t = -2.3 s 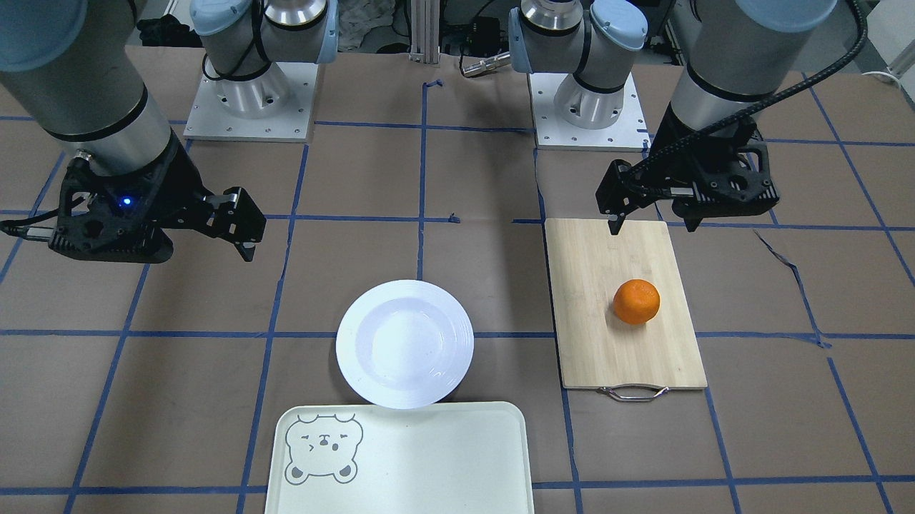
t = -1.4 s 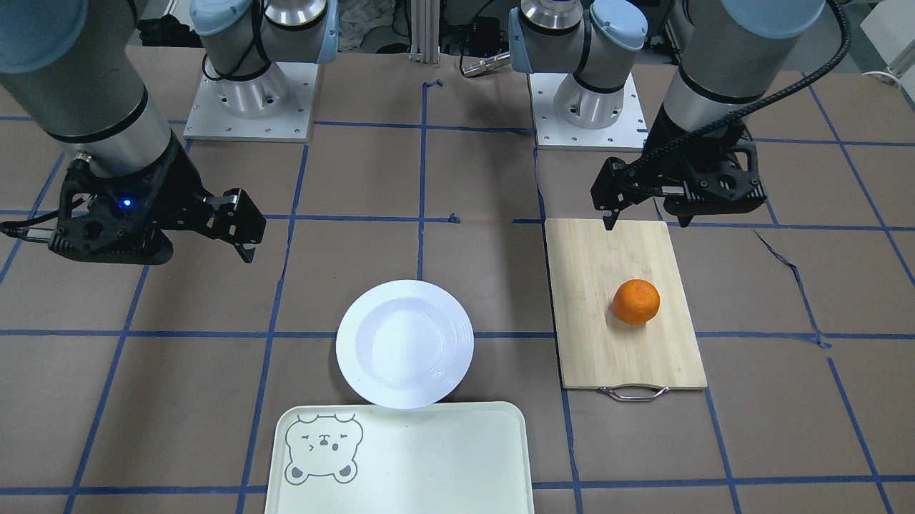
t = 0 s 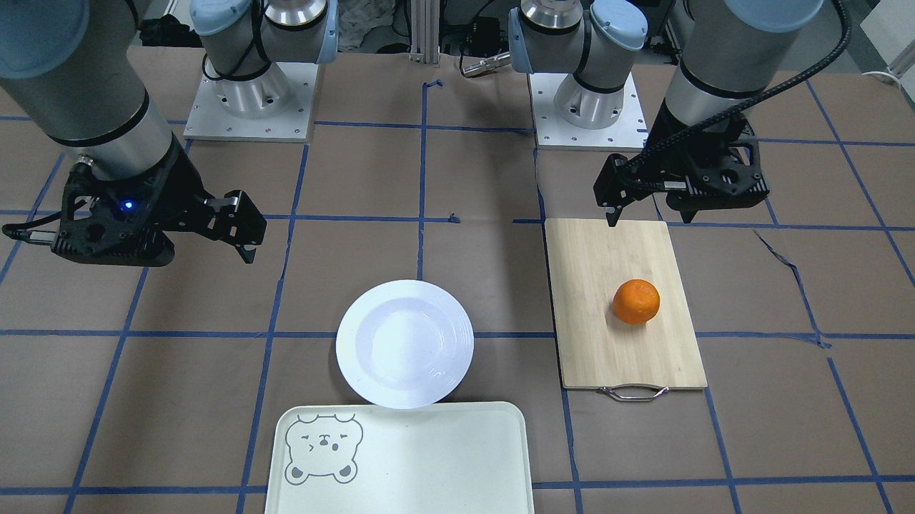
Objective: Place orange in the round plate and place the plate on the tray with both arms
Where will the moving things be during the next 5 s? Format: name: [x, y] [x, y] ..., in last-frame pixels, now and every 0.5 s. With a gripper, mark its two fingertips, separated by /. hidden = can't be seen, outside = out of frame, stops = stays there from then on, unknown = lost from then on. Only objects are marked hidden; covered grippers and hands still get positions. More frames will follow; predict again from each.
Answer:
orange: [636, 301] [636, 301] [636, 301] [636, 301] [636, 301] [636, 301] [636, 301] [636, 301] [634, 305] [627, 316] [599, 325]
robot's left gripper: [680, 218]/[612, 222] [678, 218]/[611, 221] [677, 209]/[609, 212] [712, 211]/[647, 219] [728, 244]/[675, 260] [706, 294]/[658, 309] [669, 304]/[626, 317] [659, 300]/[617, 312] [656, 301]/[614, 313] [651, 309]/[619, 319] [621, 331]/[588, 344]

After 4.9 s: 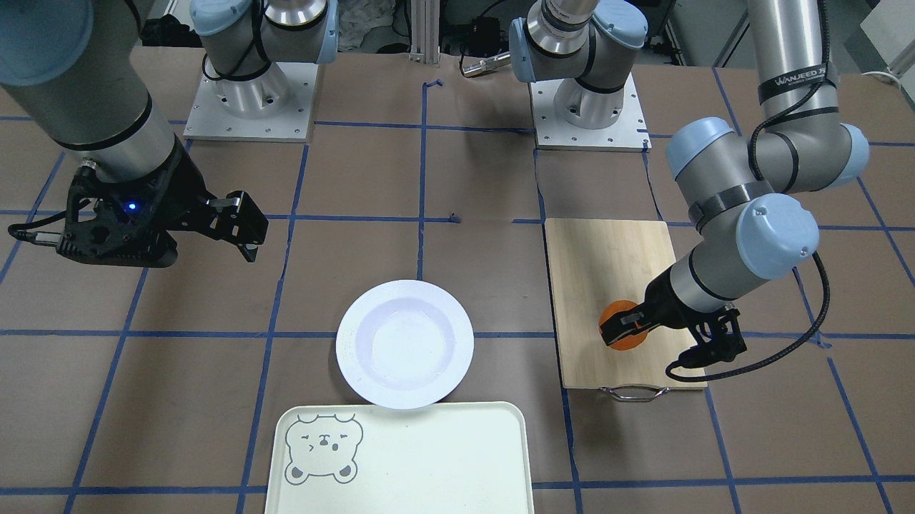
orange: [622, 324] [541, 328] [459, 332] [421, 328] [406, 325] [406, 329] stops
robot's left gripper: [640, 326]/[607, 337] [555, 336]/[522, 351] [472, 338]/[439, 354] [431, 324]/[397, 339] [426, 324]/[387, 341] [450, 328]/[400, 345] [574, 337]/[520, 350] [679, 275]/[622, 293] [686, 248]/[625, 261] [679, 234]/[614, 240] [680, 221]/[615, 226]
robot's right gripper: [251, 256]/[177, 253] [250, 257]/[176, 253] [249, 257]/[176, 254] [243, 258]/[169, 255] [240, 261]/[166, 257] [262, 278]/[194, 276] [307, 318]/[249, 317] [352, 329]/[306, 331] [374, 329]/[335, 332] [378, 338]/[343, 338] [380, 344]/[350, 342]

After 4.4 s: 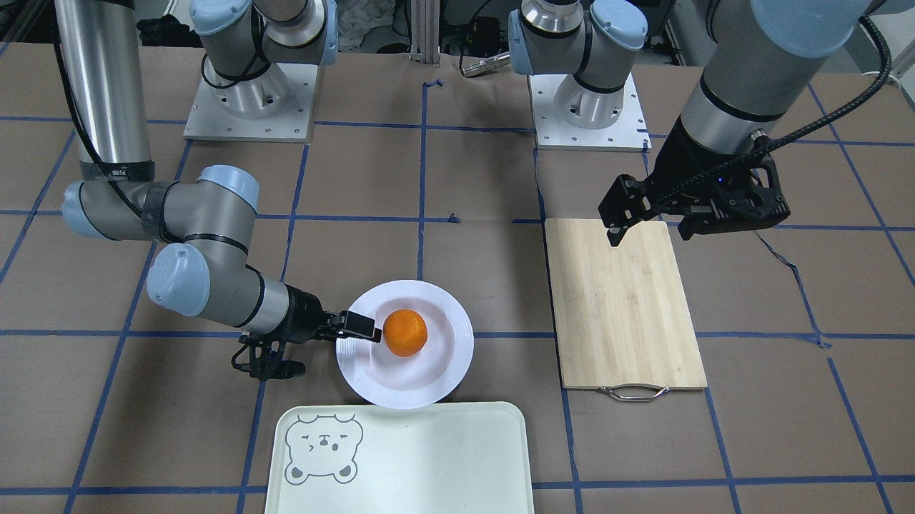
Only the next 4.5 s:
orange: [406, 333] [409, 334] [412, 336] [414, 343] [411, 383] [407, 424] [406, 443] [405, 446] [405, 449] [414, 458]
white round plate: [405, 343] [407, 345] [409, 347] [410, 354] [406, 395] [402, 436] [400, 458] [400, 464] [399, 471] [399, 473]
robot's left gripper: [678, 235]/[614, 242] [680, 223]/[615, 228] [680, 212]/[615, 218] [679, 208]/[614, 212] [681, 206]/[615, 211] [679, 207]/[614, 211] [674, 209]/[609, 210] [675, 208]/[609, 209] [676, 208]/[610, 208] [687, 204]/[618, 199]
robot's right gripper: [378, 336]/[342, 337] [380, 343]/[349, 342] [379, 344]/[359, 342] [372, 345]/[367, 344] [367, 362]/[363, 361] [359, 415]/[355, 414] [360, 462]/[355, 461] [356, 471]/[339, 466] [316, 466]/[262, 454] [250, 347]/[176, 344]

